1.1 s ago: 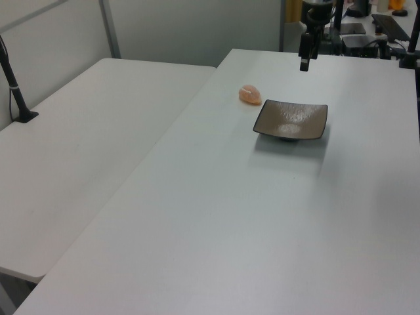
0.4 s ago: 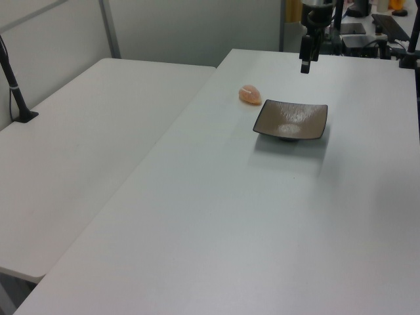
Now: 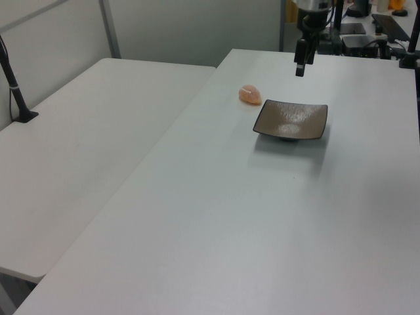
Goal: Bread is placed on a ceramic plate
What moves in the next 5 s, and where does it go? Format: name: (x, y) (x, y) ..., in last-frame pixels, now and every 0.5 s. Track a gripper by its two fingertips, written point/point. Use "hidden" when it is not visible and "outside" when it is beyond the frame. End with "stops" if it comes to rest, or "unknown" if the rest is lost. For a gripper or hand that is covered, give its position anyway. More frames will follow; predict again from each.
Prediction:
bread roll: (250, 94) (250, 94) (250, 94) (250, 94) (250, 94) (250, 94) (251, 88) (260, 67) (278, 68) (282, 91) (286, 105)
gripper: (308, 65)/(299, 76) (287, 58)/(274, 68) (274, 59)/(260, 68) (262, 71)/(247, 79) (259, 84)/(244, 92) (253, 90)/(245, 94) (250, 89)/(246, 92) (261, 61)/(256, 63) (278, 66)/(275, 69) (280, 90)/(278, 93) (283, 101)/(281, 105)

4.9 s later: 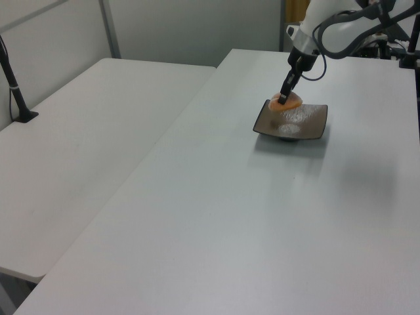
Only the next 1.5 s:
bread roll: (285, 102) (287, 123) stops
gripper: (283, 99)/(281, 102) (286, 107)/(279, 117) (286, 99)/(278, 110) (315, 64)/(307, 73)

